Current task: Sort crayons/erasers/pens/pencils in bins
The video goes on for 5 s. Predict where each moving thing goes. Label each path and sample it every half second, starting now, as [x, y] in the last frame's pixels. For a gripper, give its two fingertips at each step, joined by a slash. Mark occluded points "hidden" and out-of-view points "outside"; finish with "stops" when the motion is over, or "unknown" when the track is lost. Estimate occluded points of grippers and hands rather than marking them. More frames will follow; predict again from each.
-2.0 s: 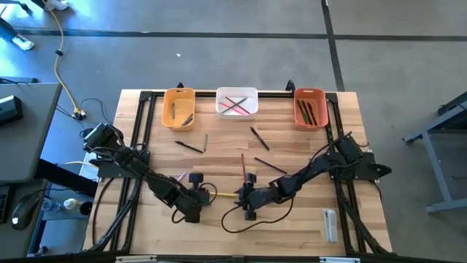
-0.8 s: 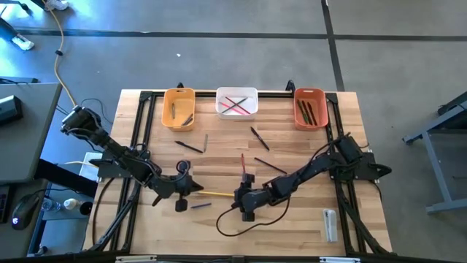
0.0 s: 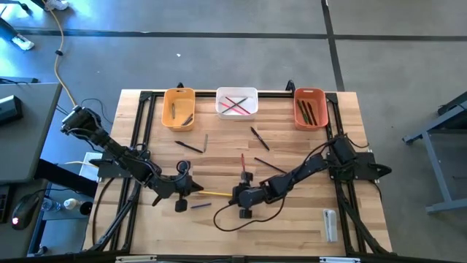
yellow pencil: [217, 194] [216, 195] [215, 192] [215, 191] [215, 193] [214, 194] [213, 193] [215, 185] [222, 155] [231, 119] [237, 104]
robot's left gripper: [203, 190]/[203, 190] [198, 191]/[197, 194] [196, 191]/[195, 198] [197, 187]/[196, 195] [199, 187]/[198, 194] [202, 190]/[201, 195] [203, 191]/[203, 191] [203, 186]/[203, 186] [208, 155]/[208, 155] [213, 121]/[213, 121] [228, 110]/[228, 110]
robot's right gripper: [233, 198]/[234, 192] [233, 195]/[233, 194] [233, 194]/[233, 194] [231, 194]/[232, 194] [229, 196]/[229, 196] [229, 197]/[229, 197] [229, 197]/[229, 197] [231, 203]/[232, 194] [244, 204]/[244, 202] [244, 199]/[244, 199] [244, 199]/[244, 199]

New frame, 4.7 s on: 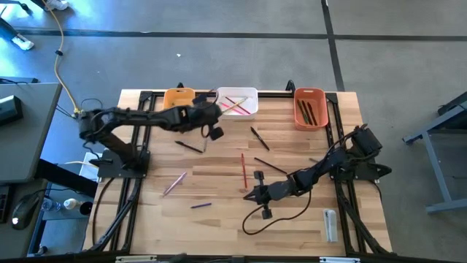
yellow pencil: [234, 105] [239, 103] [242, 104] [243, 109] stops
robot's left gripper: [219, 114]/[219, 114] [229, 108]/[229, 108] [231, 108]/[231, 109] [231, 108]/[232, 110] [230, 100]/[232, 104] [227, 118]/[227, 118] [216, 141]/[216, 141] stops
robot's right gripper: [244, 199]/[244, 199] [244, 199]/[244, 199] [244, 200]/[244, 200] [244, 200]/[244, 200] [244, 200]/[244, 200] [245, 197]/[245, 197] [277, 169]/[277, 169] [307, 155]/[307, 155] [309, 159]/[311, 155] [312, 163]/[314, 158] [312, 163]/[313, 161]

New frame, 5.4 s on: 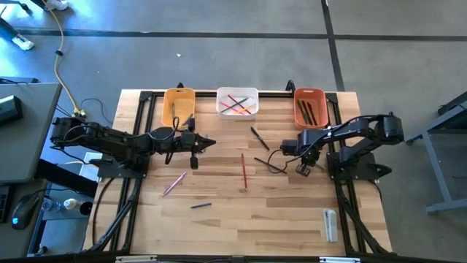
brownish-gray crayon: [316, 165] [295, 165] [275, 165] [254, 164] [253, 167] [252, 169] [243, 161] [224, 141] [196, 109] hidden hidden
robot's left gripper: [216, 142]/[216, 142] [216, 143]/[216, 143] [224, 154]/[224, 154] [239, 163]/[238, 170] [252, 169]/[251, 176] [252, 173]/[252, 173] [250, 168]/[250, 168] [220, 140]/[221, 141] [189, 110]/[190, 111] [184, 105]/[184, 106] [184, 106]/[185, 107]
robot's right gripper: [311, 162]/[311, 162] [290, 162]/[290, 161] [261, 157]/[261, 157] [254, 164]/[254, 164] [253, 169]/[253, 168] [253, 169]/[253, 169] [255, 171]/[256, 162] [263, 163]/[265, 158] [265, 160]/[265, 160] stops

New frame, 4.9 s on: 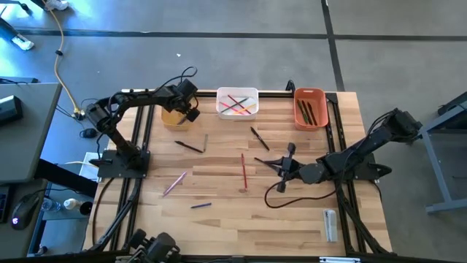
robot's left gripper: [184, 106]/[185, 107] [182, 103]/[184, 106] [183, 91]/[184, 93] [187, 131]/[187, 131] [186, 133]/[186, 133] [214, 142]/[214, 142] [207, 143]/[207, 144] stops
robot's right gripper: [264, 162]/[264, 162] [264, 163]/[264, 163] [264, 163]/[264, 163] [265, 162]/[265, 162] [265, 163]/[265, 163] [266, 161]/[266, 161] [264, 145]/[264, 144] [265, 139]/[266, 138] [263, 145]/[266, 141] [263, 145]/[264, 143] [273, 139]/[274, 139]

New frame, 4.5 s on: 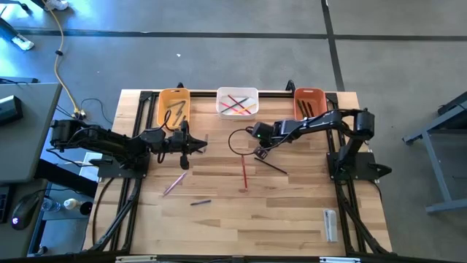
purple-blue crayon: [201, 202] [200, 197] [199, 192] [199, 187] [198, 181] [197, 175] stops
robot's right gripper: [263, 145]/[264, 143] [273, 139]/[274, 139] [306, 115]/[308, 115] [313, 116]/[314, 115] [309, 113]/[311, 113] [307, 114]/[308, 114] [313, 111]/[314, 110] [312, 115]/[313, 115] [311, 115]/[315, 113] [309, 110]/[310, 110] [280, 135]/[280, 135]

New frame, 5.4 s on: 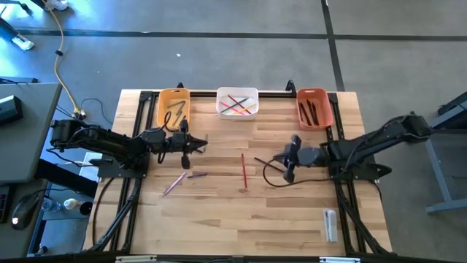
black pencil: [271, 166] [271, 166] [271, 166] [271, 166] [271, 165] [269, 161] [255, 135] [239, 103] [234, 97] [235, 103] [234, 107]
robot's right gripper: [273, 158]/[273, 157] [281, 170]/[283, 166] [285, 174]/[286, 170] [285, 173]/[286, 170] [285, 172]/[285, 171] [282, 170]/[282, 169] [271, 146]/[271, 145] [252, 107]/[252, 107] stops

